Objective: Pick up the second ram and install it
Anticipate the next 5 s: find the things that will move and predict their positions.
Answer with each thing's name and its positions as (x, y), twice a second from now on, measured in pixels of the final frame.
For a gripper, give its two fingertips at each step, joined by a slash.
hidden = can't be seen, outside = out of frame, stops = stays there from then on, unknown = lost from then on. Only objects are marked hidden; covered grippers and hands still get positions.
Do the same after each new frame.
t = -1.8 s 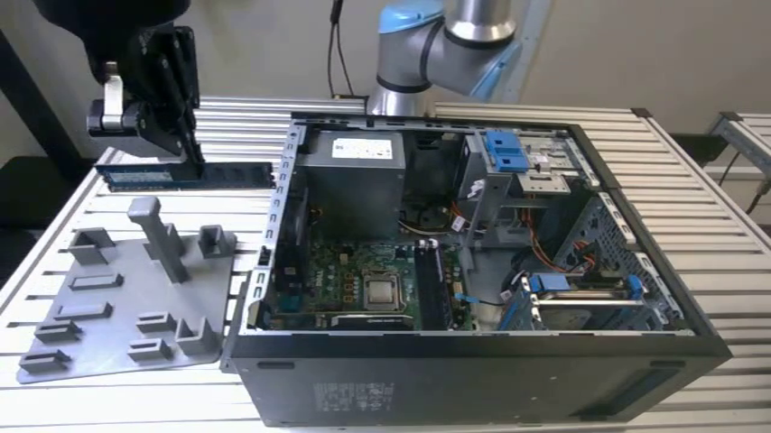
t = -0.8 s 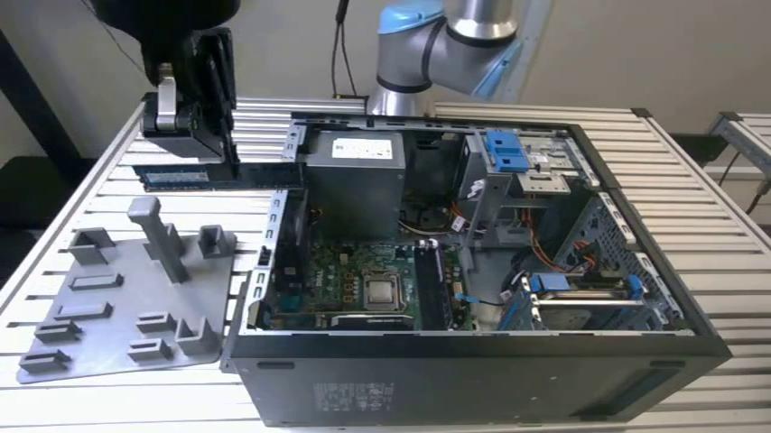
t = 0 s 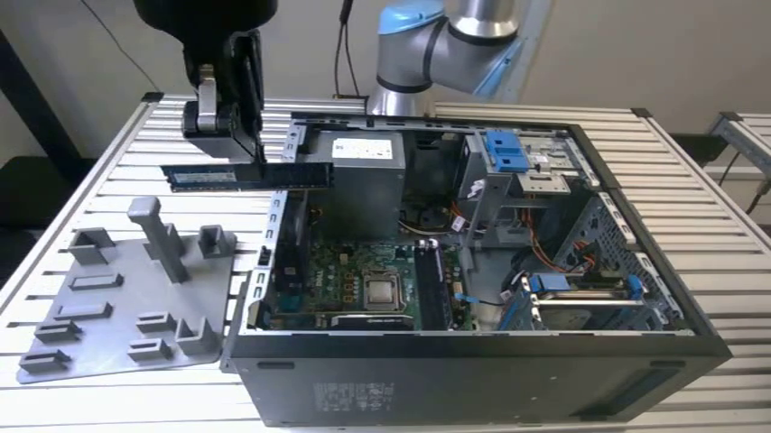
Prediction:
RAM stick: (248, 177) (264, 177) (278, 177) (292, 177) (307, 177) (329, 177) (351, 177) (372, 177) (390, 177) (392, 177) (400, 177)
gripper: (250, 177)/(249, 181) (265, 177)/(264, 181) (279, 177)/(278, 180) (292, 176)/(292, 180) (308, 176)/(308, 180) (330, 176)/(330, 179) (353, 175)/(353, 179) (374, 175)/(375, 179) (391, 175)/(391, 178) (395, 175)/(395, 178) (397, 175)/(397, 178)

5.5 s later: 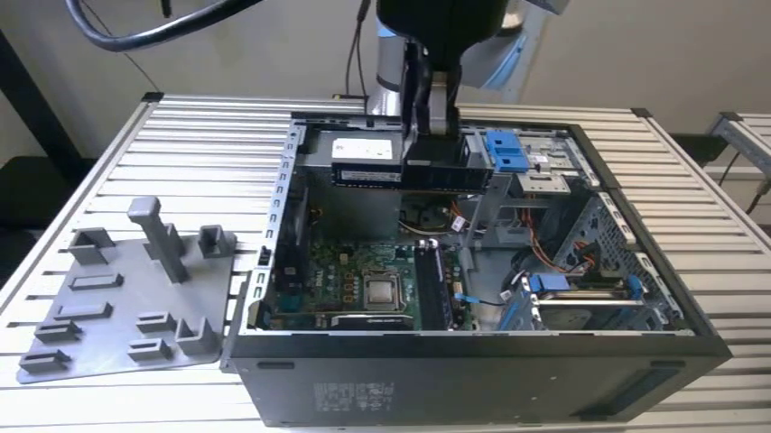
RAM stick: (412, 177) (428, 178) (445, 178) (462, 178) (477, 178) (487, 178) (491, 178) (491, 176) (487, 167) (484, 158) (481, 150)
gripper: (412, 174)/(412, 178) (429, 174)/(430, 178) (446, 174)/(447, 177) (463, 174)/(464, 177) (479, 173)/(480, 177) (491, 173)/(492, 176) (493, 173)/(494, 176) (493, 172)/(494, 175) (489, 163)/(490, 166) (485, 153)/(486, 156) (481, 145)/(482, 148)

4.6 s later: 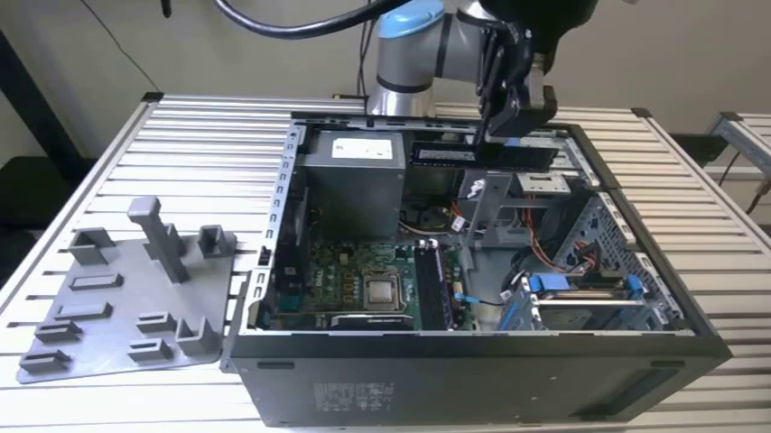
RAM stick: (483, 156) (481, 148) (477, 140) (473, 132) (472, 128) (471, 124) stops
gripper: (484, 151)/(485, 154) (480, 143)/(481, 146) (477, 135)/(478, 138) (474, 128)/(475, 130) (471, 120)/(472, 123) (468, 114)/(469, 116) stops

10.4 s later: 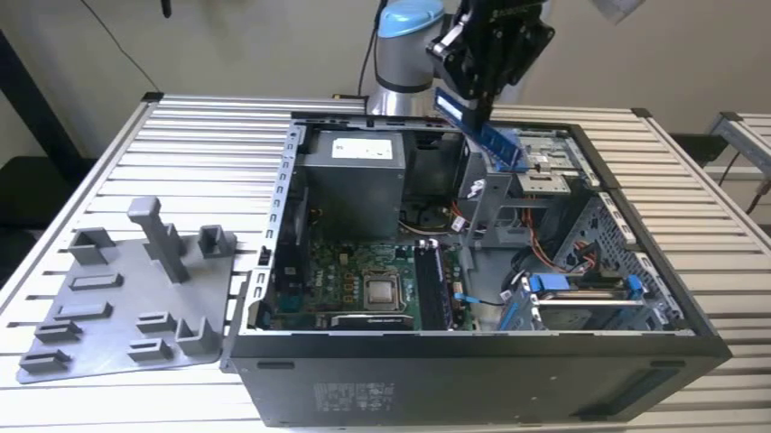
RAM stick: (476, 126) (476, 127) (476, 128) (476, 130) (476, 132) (476, 134) (476, 136) (476, 139) (475, 144) (474, 150) (471, 157)
gripper: (474, 121)/(471, 123) (474, 123)/(471, 124) (475, 124)/(471, 125) (475, 126)/(471, 126) (475, 127)/(471, 128) (475, 129)/(471, 129) (475, 129)/(471, 129) (475, 130)/(471, 130) (474, 134)/(470, 135) (472, 140)/(468, 140) (471, 147)/(467, 147)

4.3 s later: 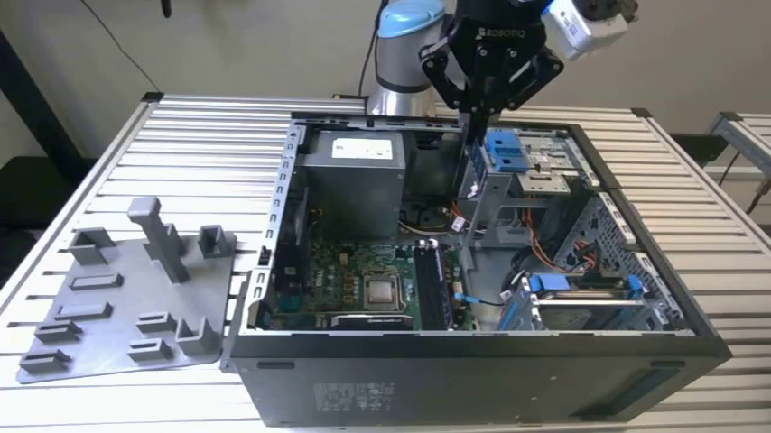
RAM stick: (475, 147) (472, 154) (470, 161) (469, 167) (468, 173) (467, 180) (465, 186) (464, 192) (461, 200) (458, 209) (455, 219)
gripper: (473, 138)/(469, 138) (472, 145)/(468, 145) (470, 152)/(466, 152) (468, 158)/(464, 158) (467, 164)/(463, 164) (466, 168)/(463, 168) (466, 176)/(462, 176) (465, 185)/(461, 185) (462, 193)/(459, 193) (458, 202)/(454, 202) (455, 214)/(451, 214)

